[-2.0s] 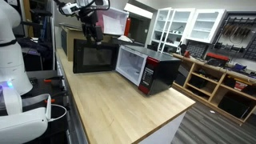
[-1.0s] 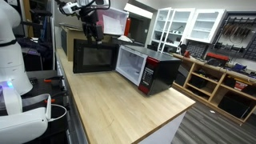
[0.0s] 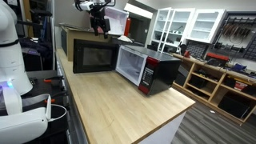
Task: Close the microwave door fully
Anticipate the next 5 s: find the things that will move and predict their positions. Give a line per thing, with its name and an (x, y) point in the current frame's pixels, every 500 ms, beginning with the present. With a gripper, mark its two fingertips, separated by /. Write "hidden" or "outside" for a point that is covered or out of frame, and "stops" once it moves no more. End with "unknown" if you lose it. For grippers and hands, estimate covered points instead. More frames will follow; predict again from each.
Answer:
gripper: (106, 39)/(98, 36) (110, 35)/(100, 33) (108, 34)/(97, 33) (107, 33)/(96, 33) (107, 35)/(96, 34) (102, 34)/(91, 33) (98, 38)/(90, 37) (92, 42)/(91, 42) (91, 44)/(91, 44) (93, 46)/(92, 45) (94, 48)/(94, 48)

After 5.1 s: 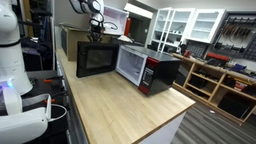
red and black microwave door: (98, 58) (103, 61) (111, 63) (119, 65) (120, 65) (122, 65) (123, 66) (126, 66) (127, 66) stops
gripper: (95, 48)/(95, 48) (100, 50)/(100, 50) (104, 51)/(104, 51) (112, 51)/(112, 51) (117, 52)/(117, 52) (121, 54)/(121, 54) (123, 54)/(123, 54) (126, 50)/(126, 50) (127, 51)/(127, 51) stops

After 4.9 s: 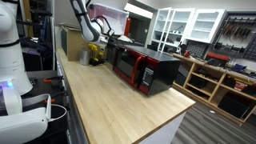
gripper: (128, 52)/(128, 52) (129, 52)/(129, 52) (129, 52)/(129, 52) (130, 52)/(130, 52) (131, 53)/(131, 53) (137, 63)/(137, 63) (139, 63)/(139, 63) (136, 63)/(136, 63) (127, 62)/(127, 62) (129, 61)/(129, 62) (135, 61)/(135, 61)

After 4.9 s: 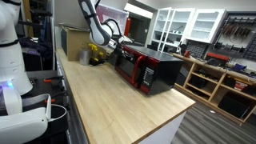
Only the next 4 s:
gripper: (134, 61)/(134, 61) (137, 61)/(137, 61) (126, 59)/(126, 61) (118, 53)/(113, 58) (115, 52)/(104, 55) (114, 35)/(102, 35) (115, 26)/(103, 26) (113, 21)/(104, 21) (105, 17)/(99, 17)

